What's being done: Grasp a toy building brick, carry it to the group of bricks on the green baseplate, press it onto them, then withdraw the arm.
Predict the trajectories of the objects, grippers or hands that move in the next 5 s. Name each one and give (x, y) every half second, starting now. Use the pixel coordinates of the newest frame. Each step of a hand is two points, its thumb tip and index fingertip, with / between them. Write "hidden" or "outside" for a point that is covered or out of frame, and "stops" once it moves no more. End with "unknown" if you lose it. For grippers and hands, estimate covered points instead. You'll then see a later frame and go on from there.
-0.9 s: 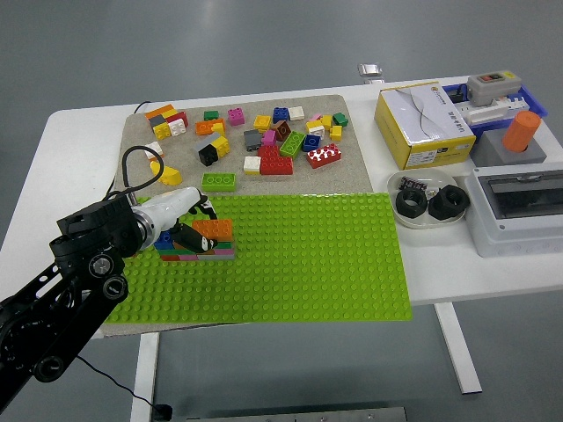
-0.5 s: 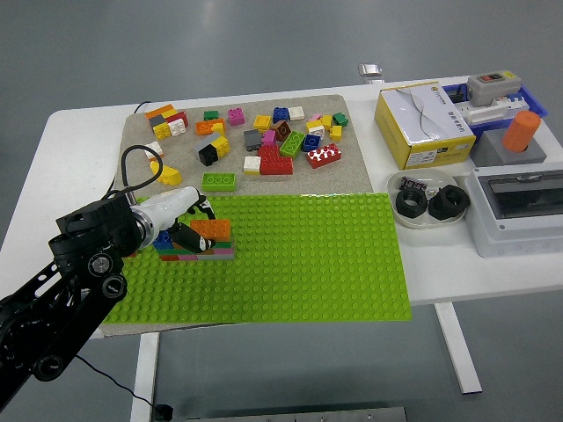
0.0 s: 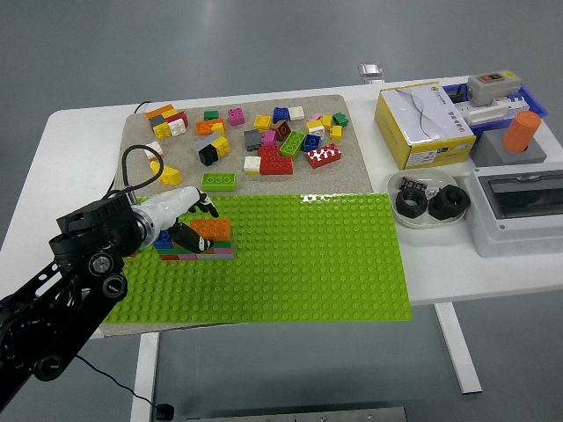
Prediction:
white and black robot hand: (213, 244)/(217, 216) (212, 245)/(216, 213) (204, 230)/(207, 198) (204, 221)/(204, 192) (215, 236)/(211, 210) (214, 248)/(209, 223) (214, 251)/(208, 228) stops

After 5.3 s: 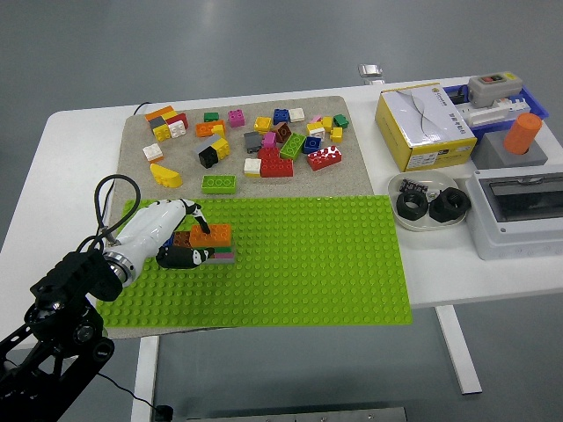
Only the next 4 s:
white and black robot hand: (214, 251)/(208, 233) (214, 247)/(208, 231) (211, 226)/(208, 208) (232, 217)/(233, 198) (279, 238)/(280, 223) (333, 273)/(330, 265) (328, 285)/(325, 277) (324, 286)/(321, 279) (322, 280)/(319, 273)

